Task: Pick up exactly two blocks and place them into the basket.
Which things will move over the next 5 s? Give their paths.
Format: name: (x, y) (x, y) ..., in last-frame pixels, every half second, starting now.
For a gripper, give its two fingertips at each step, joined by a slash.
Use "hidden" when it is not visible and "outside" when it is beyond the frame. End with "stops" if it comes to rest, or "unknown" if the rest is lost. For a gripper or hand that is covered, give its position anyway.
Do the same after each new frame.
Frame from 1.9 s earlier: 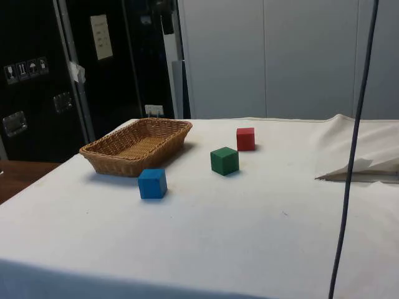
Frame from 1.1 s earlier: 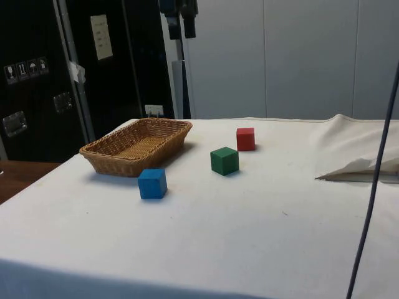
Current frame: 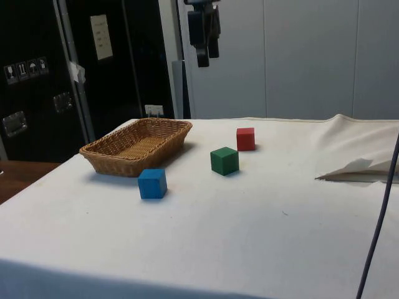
green cube: (224, 161) (224, 161) (224, 161) (224, 161) (224, 161) (224, 161) (224, 161) (224, 161) (226, 161) (219, 145) (208, 127)
black two-finger gripper: (203, 65)/(214, 56) (206, 89)/(218, 77) (199, 115)/(213, 100) (205, 126)/(219, 110) (210, 138)/(224, 122) (211, 155)/(224, 138) (216, 166)/(229, 147) (216, 169)/(229, 151) (217, 168)/(227, 153) (209, 152)/(220, 137) (198, 134)/(209, 119)

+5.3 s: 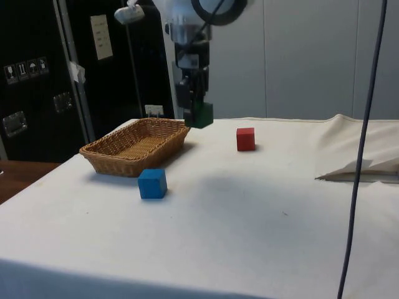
green cube: (199, 115) (179, 107) (160, 104) (144, 114) (134, 134) (133, 143) (134, 147) stops
black two-finger gripper: (189, 122)/(201, 108) (169, 113)/(182, 100) (150, 109)/(163, 97) (135, 119)/(148, 108) (124, 138)/(138, 127) (124, 147)/(137, 135) (123, 149)/(136, 136) (122, 148)/(136, 134) (116, 137)/(132, 123) (107, 120)/(126, 108) (104, 116)/(124, 104)

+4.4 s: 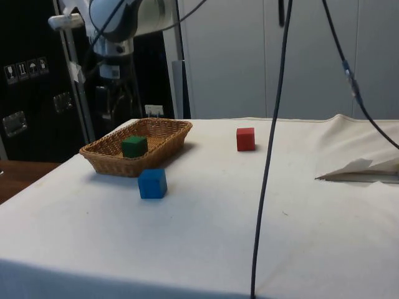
blue cube: (153, 184) (153, 184) (153, 184) (153, 184) (153, 184) (153, 184) (153, 184) (153, 184) (151, 176) (146, 156) (141, 132)
black two-finger gripper: (108, 121)/(126, 109) (105, 117)/(124, 105) (102, 113)/(123, 101) (115, 140)/(134, 124) (129, 161)/(144, 143) (139, 174)/(151, 154) (147, 189)/(158, 166) (151, 195)/(158, 173) (150, 189)/(156, 170) (144, 168)/(151, 151) (139, 145)/(146, 129)

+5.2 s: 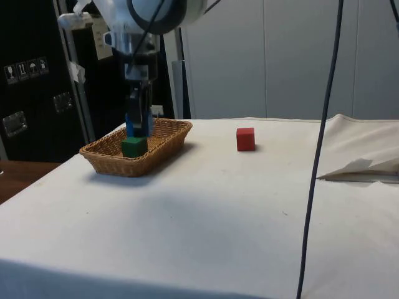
blue cube: (139, 123) (141, 111) (146, 114) (153, 117) (161, 127) (164, 134) stops
black two-finger gripper: (138, 135)/(144, 121) (140, 122)/(145, 110) (146, 123)/(150, 112) (152, 126)/(157, 115) (159, 134)/(164, 123) (162, 138)/(167, 128) (162, 138)/(169, 126) (160, 126)/(166, 113) (154, 113)/(161, 101) (148, 100)/(157, 90) (144, 92)/(154, 82)

